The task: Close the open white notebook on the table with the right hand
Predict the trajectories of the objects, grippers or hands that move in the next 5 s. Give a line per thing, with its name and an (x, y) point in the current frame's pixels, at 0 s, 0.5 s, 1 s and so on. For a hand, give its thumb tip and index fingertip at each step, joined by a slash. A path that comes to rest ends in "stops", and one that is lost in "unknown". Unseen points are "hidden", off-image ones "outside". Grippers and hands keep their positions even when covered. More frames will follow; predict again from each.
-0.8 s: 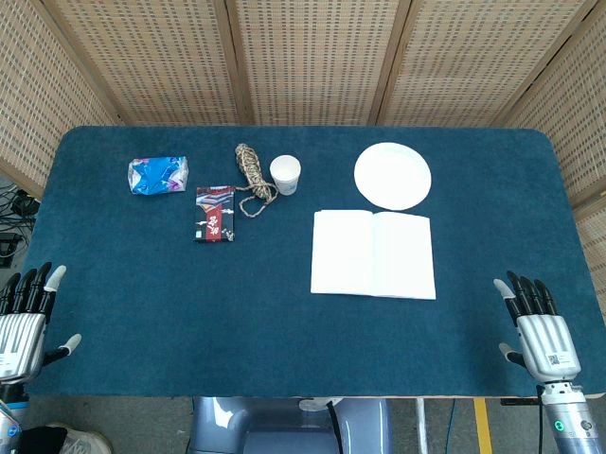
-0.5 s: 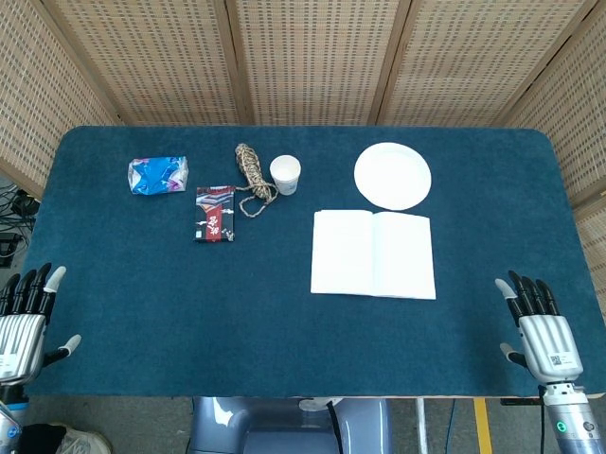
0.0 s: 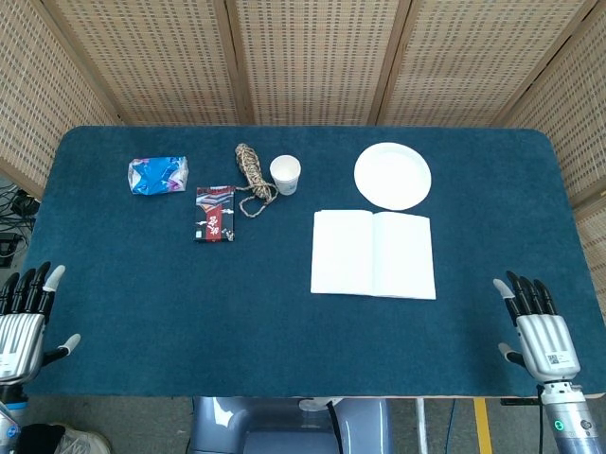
white notebook with yellow spine: (373, 254) (373, 254) (373, 254) (373, 254) (373, 254) (373, 254) (373, 254) (373, 253) (378, 246) (390, 244) (408, 249)
left robot hand: (78, 336)/(62, 268) (76, 335)/(60, 266) (72, 331)/(54, 263) (71, 327)/(51, 258) (69, 326)/(49, 258) (69, 325)/(48, 257) (70, 325)/(49, 257) (71, 326)/(51, 257) (73, 327)/(54, 258) (76, 328)/(57, 260) (78, 330)/(59, 261)
right robot hand: (501, 345)/(495, 281) (484, 325)/(479, 262) (428, 293)/(421, 231) (363, 293)/(352, 236) (351, 296)/(341, 242) (342, 298)/(331, 246) (339, 296)/(329, 245) (338, 291)/(328, 243) (341, 277)/(334, 238) (357, 271)/(356, 232) (382, 270)/(388, 230)

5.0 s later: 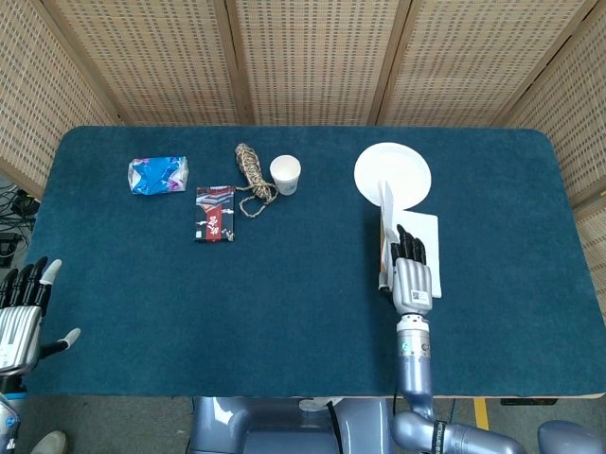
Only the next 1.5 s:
left robot hand: (78, 330)/(59, 261) (71, 331)/(47, 261) (68, 334)/(44, 264) (77, 336)/(60, 268)
right robot hand: (382, 270)/(388, 230) (407, 285)/(418, 237) (421, 304)/(427, 247) (491, 331)/(478, 272)

